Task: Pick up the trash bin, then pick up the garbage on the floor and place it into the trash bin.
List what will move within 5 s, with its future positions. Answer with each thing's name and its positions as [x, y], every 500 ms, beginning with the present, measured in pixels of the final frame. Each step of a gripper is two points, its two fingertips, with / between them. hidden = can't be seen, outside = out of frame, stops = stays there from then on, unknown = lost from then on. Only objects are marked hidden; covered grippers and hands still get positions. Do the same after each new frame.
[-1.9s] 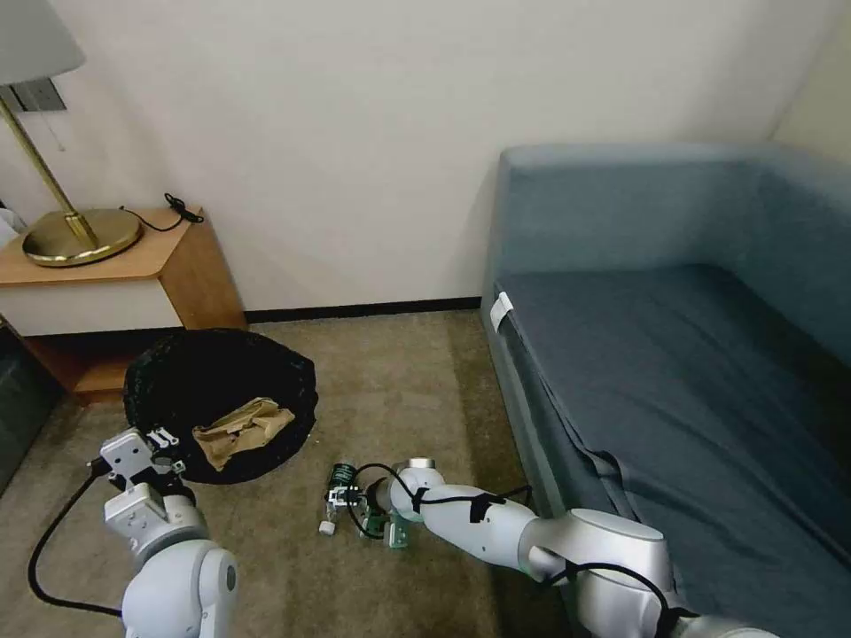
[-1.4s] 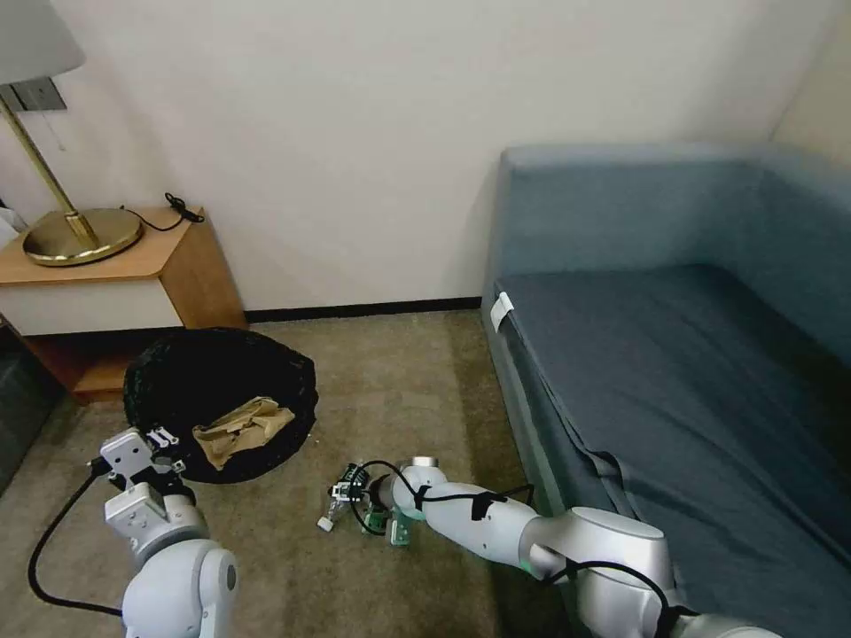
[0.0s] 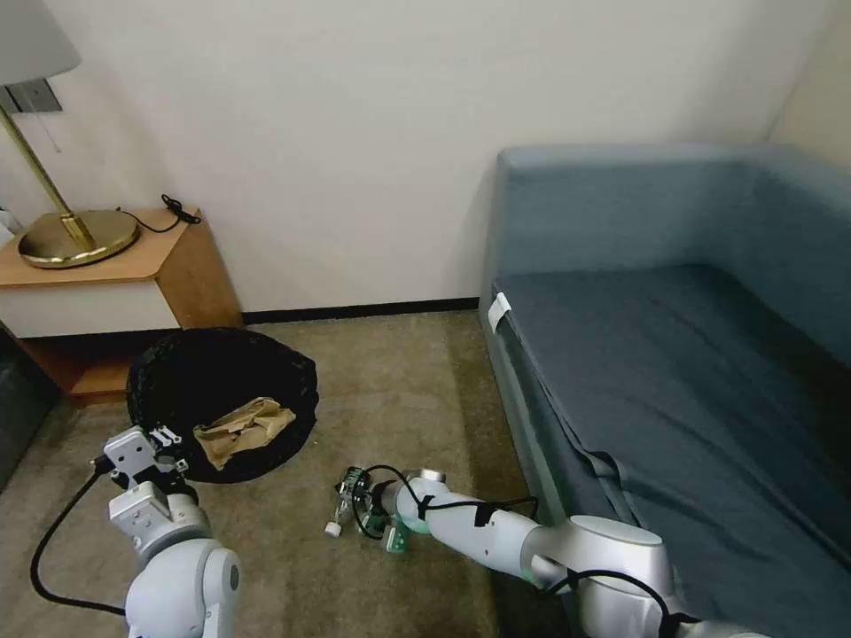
clear plastic bottle with green label: [346, 498] [345, 502] [339, 484] [333, 461] [338, 433] [385, 386] [413, 349] [399, 327] [358, 318] [295, 327] [240, 348]
robot's right gripper: [337, 492]/[361, 498] [342, 497]/[350, 499] [338, 489]/[345, 492] [328, 472]/[335, 475] [337, 432]/[342, 436] [393, 392]/[395, 398] [413, 344]/[409, 351] [403, 317]/[395, 321] [366, 314]/[356, 318] [294, 321]/[283, 326] [237, 344]/[224, 351]

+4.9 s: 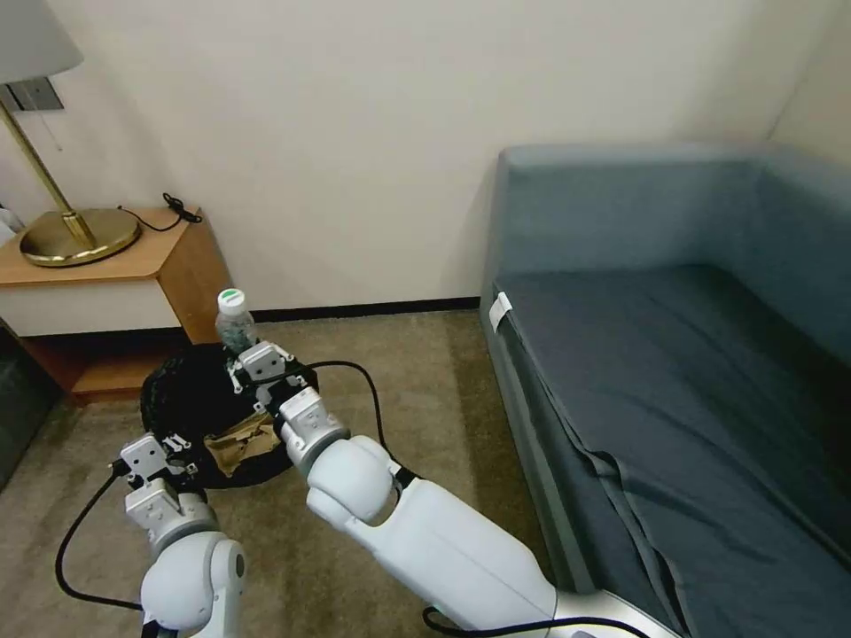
clear plastic bottle with green label: [241, 339] [237, 382] [235, 416] hidden hidden [247, 427] [249, 424] [253, 420] [259, 418] [255, 417] [240, 427]
robot's left gripper: [154, 428]/[157, 427] [157, 427]/[160, 425] [158, 427]/[160, 425] [156, 425]/[159, 424] [157, 426]/[160, 425] [156, 426]/[158, 424] [155, 424]/[157, 423] [165, 419]/[167, 418] [171, 415]/[174, 413] [166, 429]/[168, 427] [163, 446]/[165, 444]
robot's right gripper: [244, 333]/[231, 340] [237, 380]/[226, 388] [240, 385]/[216, 405] [258, 374]/[206, 416] [260, 369]/[207, 411] [283, 344]/[227, 379] [337, 301]/[276, 323] [443, 308]/[385, 321] [491, 306]/[432, 316] [492, 303]/[433, 312] [498, 303]/[439, 312]

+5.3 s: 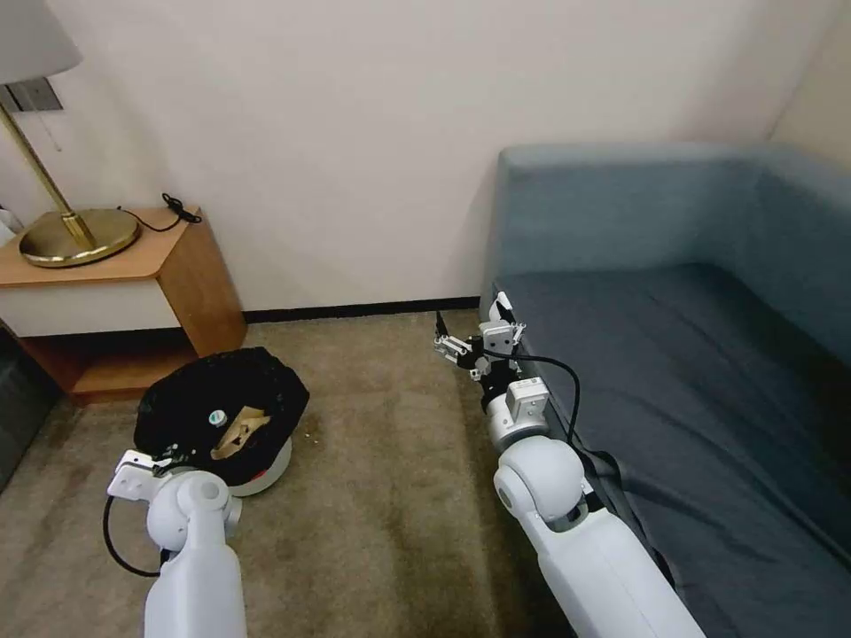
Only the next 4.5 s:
robot's left gripper: [166, 459]/[167, 457] [165, 466]/[166, 464] [159, 475]/[170, 451] [144, 480]/[170, 427] [143, 409]/[201, 379] [197, 368]/[259, 362] [219, 364]/[279, 361] [215, 364]/[273, 361] stops

